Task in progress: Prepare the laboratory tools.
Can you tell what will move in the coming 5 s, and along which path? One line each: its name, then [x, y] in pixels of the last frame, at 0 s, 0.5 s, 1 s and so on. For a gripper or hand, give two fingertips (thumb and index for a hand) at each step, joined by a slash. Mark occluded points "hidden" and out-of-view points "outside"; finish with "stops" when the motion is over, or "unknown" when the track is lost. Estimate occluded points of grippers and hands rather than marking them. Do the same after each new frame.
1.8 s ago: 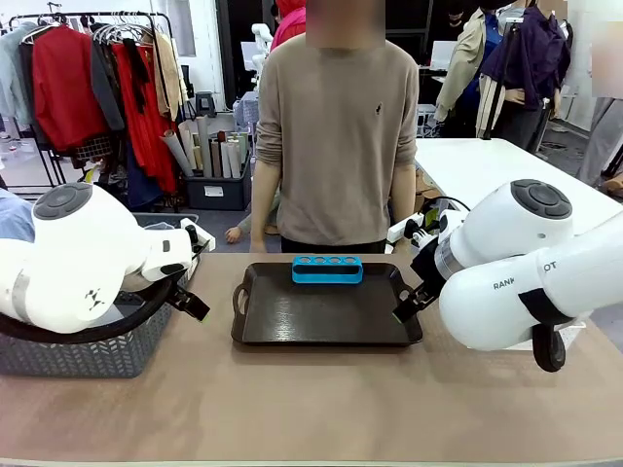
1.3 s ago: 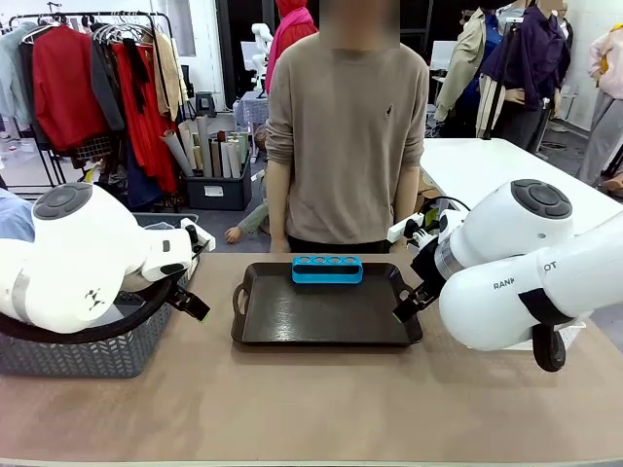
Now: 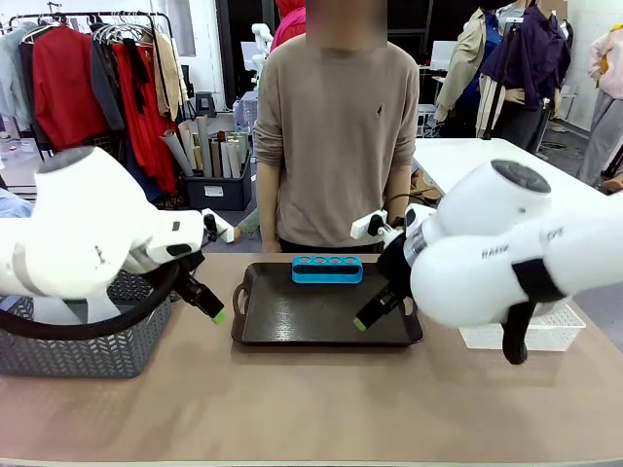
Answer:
left gripper: [222, 322]/[219, 317] [201, 275]/[196, 271] [191, 248]/[186, 244] [189, 241]/[184, 238] [176, 203]/[170, 199] [162, 165]/[157, 161] [148, 143]/[142, 139] [151, 137]/[145, 134] stops
right gripper: [360, 330]/[355, 322] [382, 271]/[377, 263] [409, 233]/[405, 225] [419, 226]/[414, 218] [434, 193]/[429, 185] [450, 160]/[445, 152] [463, 147]/[458, 139] [482, 141]/[478, 132] [487, 139]/[482, 130] stops
hand on the right: [387, 263]/[391, 275] [388, 263]/[392, 275] [389, 263]/[392, 275] [389, 263]/[393, 275] [387, 263]/[391, 275] [386, 263]/[390, 275] [393, 261]/[398, 274] [404, 258]/[411, 269] [433, 253]/[444, 260] [467, 249]/[482, 249] [487, 276]/[507, 285]

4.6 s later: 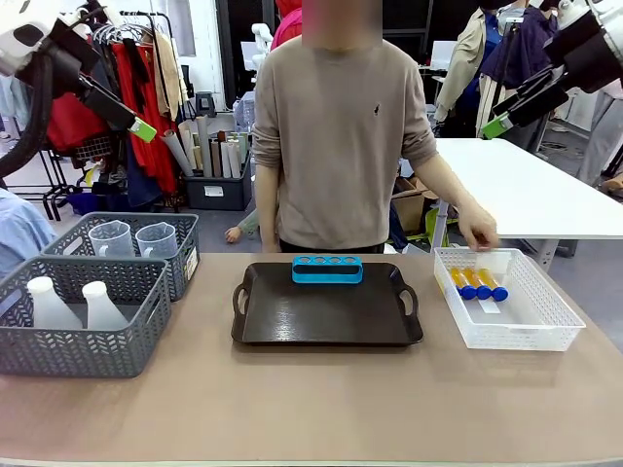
yellow test tube with blue cap: [492, 284] [494, 285] [442, 215] [391, 144] [350, 88] hidden hidden [343, 1] [344, 41] [347, 118] [351, 196]
left gripper: [153, 136]/[147, 133] [153, 136]/[147, 133] [131, 150]/[119, 150] [108, 164]/[91, 166] [91, 180]/[67, 183] [91, 202]/[59, 203] [91, 225]/[52, 224] [104, 242]/[63, 238] [109, 245]/[70, 243] [115, 248]/[76, 247] [112, 253]/[80, 253]
hand on the right: [474, 248]/[490, 247] [490, 283]/[511, 295] [440, 206]/[456, 209] [391, 128]/[401, 124] [351, 66]/[356, 55] outside outside outside outside [349, 97]/[354, 84] [355, 177]/[360, 179]

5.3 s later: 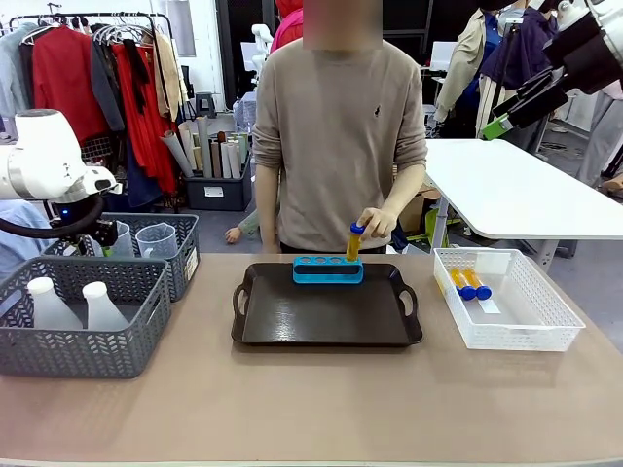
yellow test tube with blue cap: [354, 242] [351, 255] stops
yellow test tube with blue cap: [476, 284] [476, 284] [476, 284] [476, 284] [476, 284] [476, 284] [478, 285] [482, 281] [489, 265] [470, 212] [410, 133]
clear plastic measuring cup: [113, 247] [111, 245] [108, 238] [120, 194] [137, 147] [148, 120] [177, 137] [237, 169] [300, 212] [334, 245] [343, 263]
left gripper: [110, 256]/[83, 256] [102, 255]/[94, 254] [98, 248]/[92, 247] [104, 201]/[98, 200] [115, 151]/[107, 151] [121, 122]/[114, 122] [153, 138]/[146, 137] [211, 170]/[205, 169] [272, 214]/[266, 211] [306, 246]/[302, 243] [316, 263]/[312, 259]
hand on the left: [278, 263]/[273, 275] [281, 263]/[276, 275] [287, 262]/[281, 274] [291, 262]/[285, 275] [292, 262]/[286, 275] [288, 263]/[282, 275] [281, 263]/[275, 275] stops
hand on the right: [358, 225]/[364, 236] [357, 233]/[360, 244] [370, 232]/[359, 230] [387, 234]/[383, 232] [392, 243]/[397, 245] [427, 239]/[438, 245] [463, 267]/[480, 277] [478, 280]/[495, 289] [486, 260]/[503, 263] [466, 202]/[484, 203] [408, 118]/[420, 123]

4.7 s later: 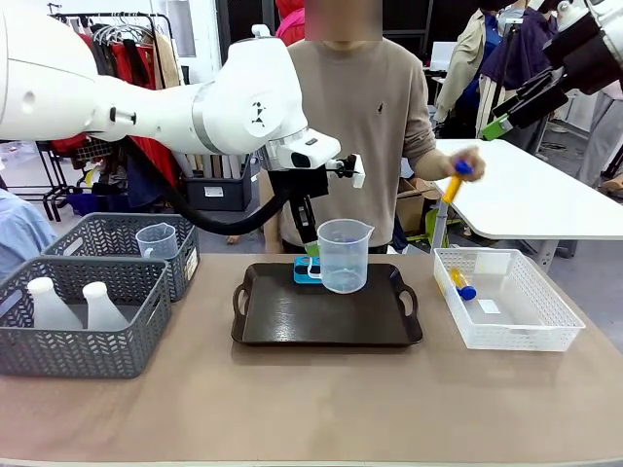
yellow test tube with blue cap: [456, 182] [380, 101] [344, 36] [337, 4] [336, 2] [336, 3] [339, 33] [339, 152] [338, 226] [337, 249] [337, 259]
clear plastic measuring cup: [342, 256] [344, 268] [355, 283] [365, 294] stops
left gripper: [314, 256]/[311, 252] [317, 267]/[313, 263] [329, 281]/[327, 277] [338, 288]/[337, 282] [332, 280]/[331, 271] [325, 269]/[324, 258] [300, 244]/[294, 234] [229, 214]/[209, 205] [144, 221]/[109, 212] [98, 244]/[57, 234] [88, 255]/[46, 244]
hand on the right: [451, 171]/[469, 172] [379, 83]/[387, 90] outside outside outside outside outside [341, 178]/[349, 186] [339, 207]/[343, 214] [338, 229]/[340, 238] [347, 238]/[347, 248]

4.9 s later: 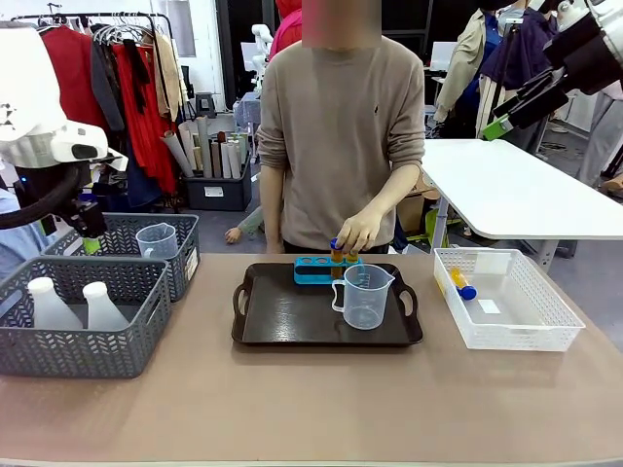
yellow test tube with blue cap: [462, 283] [462, 283] [462, 283] [462, 283] [462, 283] [462, 283] [462, 283] [464, 283] [460, 260] [410, 180] [345, 92]
white plastic conical flask: [56, 314] [56, 314] [56, 314] [56, 314] [56, 314] [56, 314] [56, 303] [56, 262] [62, 203] [71, 184] [73, 179]
left gripper: [93, 253]/[53, 242] [68, 261]/[21, 251] [57, 274]/[8, 267] [57, 290]/[9, 288] [58, 297]/[17, 296] [54, 300]/[25, 300] [52, 289]/[27, 289] [53, 248]/[28, 247] [57, 188]/[34, 184] [65, 168]/[41, 163] [67, 163]/[44, 159]
hand on the right: [339, 236]/[338, 247] [378, 243]/[384, 251] [397, 249]/[405, 257] [402, 256]/[409, 266] [394, 257]/[400, 268] [394, 250]/[401, 259] [432, 259]/[444, 266] [464, 277]/[482, 286] [455, 257]/[472, 266] [407, 163]/[421, 172] [341, 74]/[345, 60]

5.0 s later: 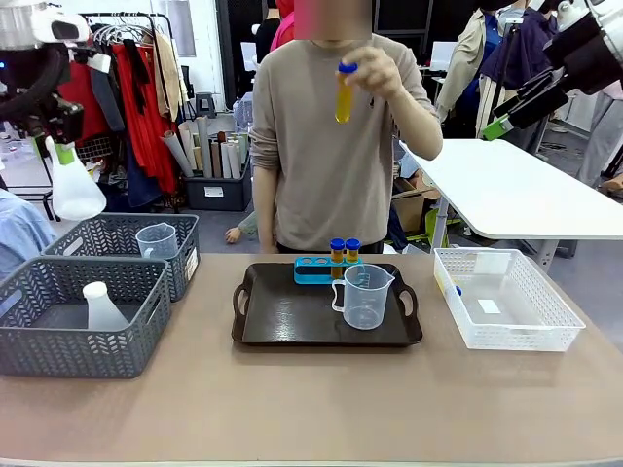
yellow test tube with blue cap: [345, 92] [332, 38] [324, 5] [324, 25] [320, 136] [321, 197] [321, 250] [321, 259] stops
white plastic conical flask: [73, 179] [131, 154] [191, 149] [222, 172] [245, 193] [241, 192] [232, 190] [216, 188] [215, 188] [220, 196] [250, 229]
left gripper: [67, 163]/[44, 159] [124, 138]/[103, 132] [183, 133]/[165, 125] [215, 157]/[201, 149] [238, 179]/[227, 170] [234, 178]/[223, 170] [224, 175]/[212, 168] [209, 173]/[195, 165] [207, 173]/[194, 165] [214, 180]/[201, 173] [244, 212]/[234, 203]
hand on the left: [274, 263]/[269, 275] [273, 263]/[267, 275] [273, 263]/[267, 275] [274, 263]/[268, 275] [275, 263]/[270, 275] [278, 263]/[272, 275] [280, 263]/[274, 275] [285, 263]/[279, 275] stops
hand on the right: [341, 74]/[345, 60] outside outside [326, 5]/[329, 0] [319, 119]/[314, 106] [321, 180]/[314, 177] [323, 232]/[315, 238] [357, 220]/[346, 218] [400, 234]/[401, 232] [407, 238]/[418, 247] [415, 203]/[425, 215]

